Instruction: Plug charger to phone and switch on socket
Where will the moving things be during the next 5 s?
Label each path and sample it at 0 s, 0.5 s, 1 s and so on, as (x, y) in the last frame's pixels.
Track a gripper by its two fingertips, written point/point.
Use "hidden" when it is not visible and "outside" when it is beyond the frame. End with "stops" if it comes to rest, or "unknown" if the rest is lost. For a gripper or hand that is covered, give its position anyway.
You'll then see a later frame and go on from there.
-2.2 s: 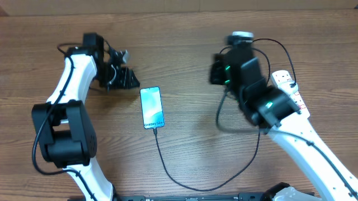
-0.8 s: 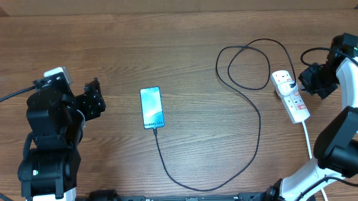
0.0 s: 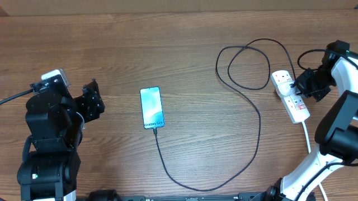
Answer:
robot's left gripper: (68, 94)/(93, 85) (68, 95)/(93, 85) (68, 95)/(93, 86) (69, 97)/(94, 88) (62, 104)/(88, 95) (62, 120)/(96, 107) (65, 129)/(99, 115) stops
robot's right gripper: (298, 93)/(298, 93) (298, 93)/(298, 93) (297, 93)/(297, 93) (296, 95)/(296, 95) (304, 87)/(304, 87) (296, 27)/(324, 43) (292, 41)/(323, 56) (294, 62)/(325, 77) (314, 89)/(348, 102) (303, 98)/(332, 105) (286, 103)/(311, 109)

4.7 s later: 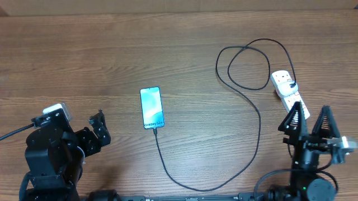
robot's left gripper: (66, 129)/(99, 116) (66, 129)/(99, 116) (66, 129)/(99, 116) (66, 129)/(99, 116) (67, 128)/(101, 116) (76, 129)/(107, 121) (85, 117)/(114, 113) (89, 119)/(119, 116) stops
robot's right gripper: (298, 102)/(325, 106) (282, 105)/(306, 111) (276, 108)/(301, 115) stops

